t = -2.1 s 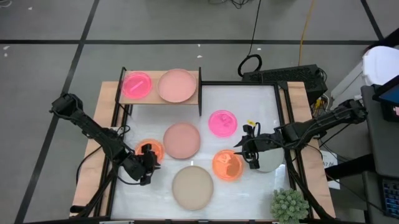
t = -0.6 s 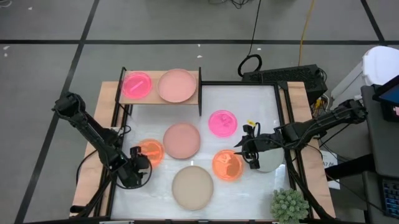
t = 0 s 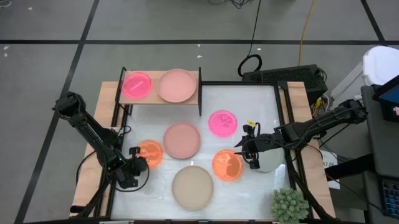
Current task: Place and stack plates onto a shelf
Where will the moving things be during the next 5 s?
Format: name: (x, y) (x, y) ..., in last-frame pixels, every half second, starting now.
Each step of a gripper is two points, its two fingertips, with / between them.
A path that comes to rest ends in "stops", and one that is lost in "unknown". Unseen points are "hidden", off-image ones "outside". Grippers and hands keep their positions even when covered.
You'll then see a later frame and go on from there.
small translucent orange plate: (148, 154) (147, 153) (146, 150) (146, 149) (148, 149) (152, 147) (162, 133) (165, 110) (155, 102) (146, 93) (136, 85)
robot's left gripper: (144, 167)/(144, 170) (144, 166)/(144, 169) (143, 163)/(143, 165) (143, 162)/(143, 162) (146, 162)/(146, 162) (149, 160)/(149, 160) (158, 146)/(158, 146) (161, 124)/(161, 124) (153, 105)/(153, 105) (144, 99)/(144, 99) (138, 95)/(139, 95)

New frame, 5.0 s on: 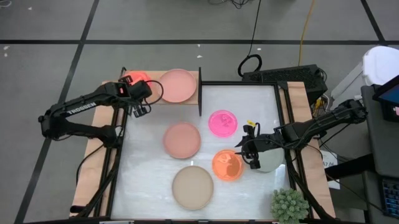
large grey-green plate: (265, 154) (265, 154) (265, 154) (265, 154) (265, 154) (265, 153) (264, 153) (264, 152) (264, 152) (263, 151) (260, 147)
robot's left gripper: (138, 95)/(139, 95) (139, 92)/(140, 93) (140, 91)/(141, 92) (142, 89)/(143, 91) (144, 90)/(146, 94) (154, 103)/(157, 107) (165, 120)/(168, 125) (169, 131)/(172, 136) (174, 136)/(176, 141) stops
robot's right gripper: (234, 153)/(234, 147) (234, 153)/(234, 147) (234, 153)/(234, 147) (235, 153)/(234, 147) (235, 153)/(234, 148) (237, 151)/(236, 146) (244, 158)/(244, 153) (256, 172)/(256, 168) (259, 172)/(259, 167) (258, 171)/(259, 166) (261, 165)/(261, 165)

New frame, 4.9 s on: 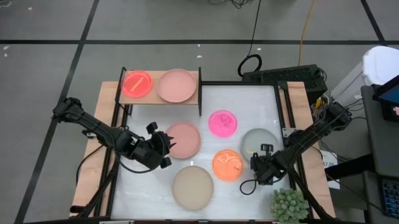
large grey-green plate: (260, 147) (259, 147) (245, 133) (219, 112) (198, 94) (184, 86) (172, 79) (174, 80) stops
robot's left gripper: (174, 138)/(176, 143) (174, 140)/(175, 145) (172, 147)/(173, 152) (170, 150)/(172, 155) (170, 150)/(171, 155) (171, 151)/(173, 156) stops
robot's right gripper: (260, 166)/(260, 166) (260, 162)/(260, 162) (248, 152)/(248, 152) (224, 132)/(224, 132) (206, 114)/(206, 114) (189, 105)/(189, 105) (183, 96)/(183, 96) (185, 95)/(185, 95) stops

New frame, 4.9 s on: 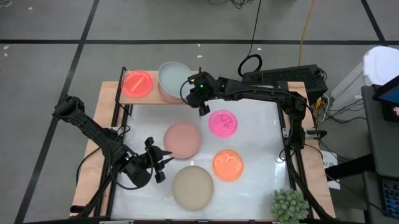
robot's left gripper: (172, 153)/(174, 158) (172, 153)/(174, 158) (172, 154)/(174, 159) (172, 157)/(174, 163) (178, 159)/(178, 164) (181, 155)/(182, 160) stops
robot's right gripper: (187, 97)/(187, 96) (188, 96)/(187, 94) (190, 101)/(189, 95) (215, 124)/(214, 118) (237, 147)/(236, 141) (243, 164)/(242, 158) (244, 175)/(242, 170) (241, 177)/(239, 173) (239, 175)/(239, 175) (238, 173)/(238, 173) (235, 171)/(235, 171)

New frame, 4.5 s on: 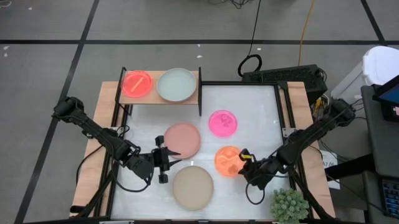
small translucent orange plate: (229, 161) (229, 161) (229, 161) (229, 161) (230, 160) (228, 157) (222, 159) (220, 166) (218, 172) stops
robot's left gripper: (181, 154)/(182, 160) (182, 153)/(183, 159) (183, 152)/(183, 157) (183, 152)/(183, 157) (183, 152)/(183, 157) (183, 152)/(183, 157) (185, 158)/(184, 164) (198, 159)/(195, 171) (202, 170)/(199, 179) (202, 178)/(199, 182) (202, 183)/(200, 186)
robot's right gripper: (238, 173)/(238, 173) (235, 171)/(235, 171) (243, 176)/(241, 173) (243, 171)/(241, 167) (240, 168)/(240, 168) (237, 168)/(237, 168) (232, 170)/(232, 170) (231, 172)/(231, 172) (232, 183)/(232, 183) (231, 187)/(231, 187) (231, 187)/(231, 187)

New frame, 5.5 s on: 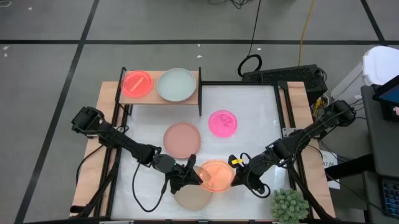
small translucent orange plate: (216, 175) (216, 175) (215, 173) (213, 162) (202, 137) (187, 107) (171, 90) (155, 83) (141, 83) (139, 83) (137, 83)
robot's left gripper: (202, 182)/(201, 184) (201, 183)/(201, 183) (200, 184)/(200, 184) (201, 175)/(201, 175) (194, 151)/(194, 151) (186, 121)/(186, 121) (176, 102)/(176, 102) (161, 94)/(161, 94) (149, 92)/(149, 92) (144, 91)/(144, 91) (144, 90)/(145, 90)
robot's right gripper: (230, 185)/(230, 185) (230, 185)/(230, 185) (227, 187)/(223, 179) (229, 178)/(225, 165) (241, 172)/(238, 160) stops

